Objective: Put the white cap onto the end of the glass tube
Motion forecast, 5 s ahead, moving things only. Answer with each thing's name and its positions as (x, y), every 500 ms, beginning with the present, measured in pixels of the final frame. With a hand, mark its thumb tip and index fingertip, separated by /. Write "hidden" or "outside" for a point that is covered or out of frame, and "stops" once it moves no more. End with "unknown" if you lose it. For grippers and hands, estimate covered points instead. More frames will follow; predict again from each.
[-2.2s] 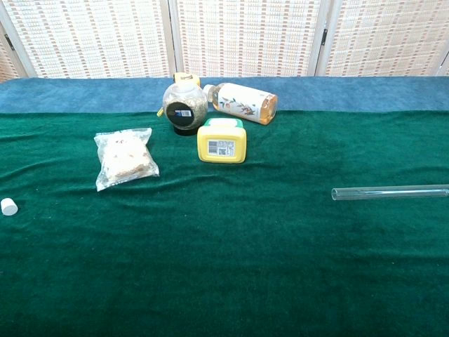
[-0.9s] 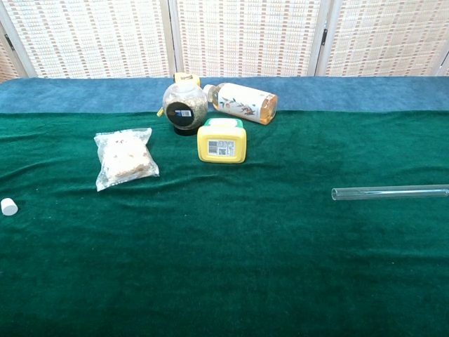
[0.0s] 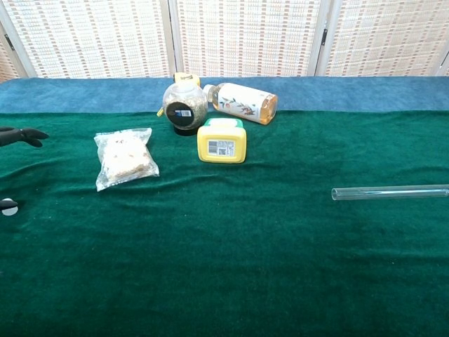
white cap: (9, 206) (9, 206) (7, 203) (2, 195) stops
left robot hand: (18, 204)/(48, 136) (19, 209)/(50, 144) (14, 205)/(44, 142) (8, 192)/(35, 133) (2, 187)/(28, 129) outside outside (0, 191)/(7, 172) (0, 196)/(8, 179) (0, 192)/(2, 184) (0, 190)/(2, 184)

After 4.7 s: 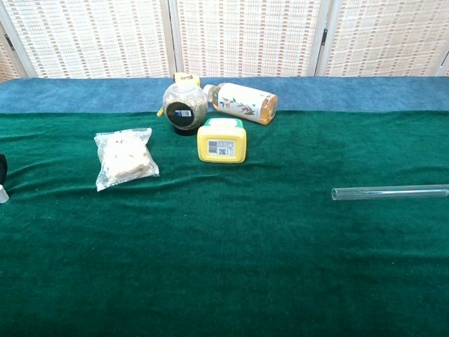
white cap: (1, 194) (3, 193) (15, 164) (13, 153) (14, 161) (12, 168) (13, 172) (11, 167) (11, 141) (41, 99) (83, 77)
clear glass tube: (391, 192) (391, 192) (391, 192) (391, 192) (391, 192) (391, 192) (391, 192) (389, 191) (372, 178) (302, 168) (224, 160)
left robot hand: (0, 192)/(1, 185) (0, 189)/(3, 183) (11, 165)/(12, 154) (8, 155)/(8, 143) (8, 165)/(10, 152) (6, 171)/(8, 159) (7, 174)/(8, 162) (5, 170)/(6, 158) (5, 145)/(5, 132) (35, 104)/(36, 88) (74, 82)/(76, 65)
right robot hand: outside outside outside (420, 175)/(392, 150) (403, 190)/(382, 171) (394, 199)/(379, 183) (397, 199)/(387, 187) (392, 198)/(386, 186) (378, 186)/(370, 172) (311, 181)/(304, 165) (233, 178)/(231, 163)

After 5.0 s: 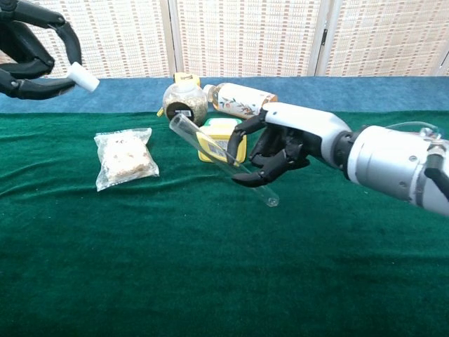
white cap: (83, 77) (102, 85) (123, 90) (119, 85) (118, 78) (117, 73) (116, 71) (118, 71) (118, 72) (130, 97) (179, 152)
clear glass tube: (224, 160) (198, 148) (179, 147) (178, 143) (178, 138) (177, 133) (174, 130) (168, 128) (165, 128) (188, 133) (238, 159)
left robot hand: (74, 82)/(76, 65) (94, 90)/(98, 72) (115, 95)/(119, 76) (112, 90)/(115, 71) (110, 84)/(112, 65) (109, 79)/(110, 59) (109, 77)/(110, 57) (111, 77)/(112, 57) (110, 79)/(104, 69) (90, 84)/(86, 79) (67, 95)/(63, 92)
right robot hand: (233, 178)/(231, 163) (205, 165)/(205, 152) (187, 161)/(187, 147) (187, 159)/(187, 145) (186, 155)/(186, 141) (185, 152)/(186, 137) (181, 148)/(182, 134) (174, 147)/(176, 133) (172, 147)/(175, 133) (197, 147)/(197, 133) (245, 168)/(243, 156)

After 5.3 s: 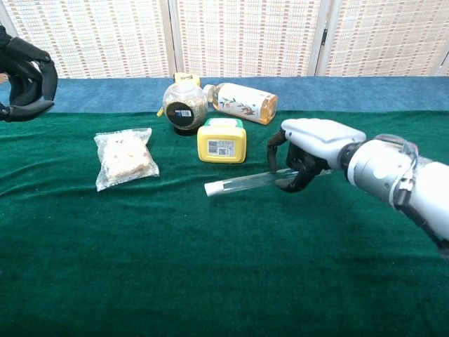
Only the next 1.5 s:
white cap: (215, 188) (208, 204) (207, 200) (207, 197)
clear glass tube: (272, 178) (265, 193) (263, 189) (262, 187)
left robot hand: (53, 103)/(48, 100) (48, 112)/(44, 109) outside outside
right robot hand: (276, 183)/(273, 173) (269, 199)/(265, 188) (315, 167)/(295, 149) (390, 110)/(352, 88)

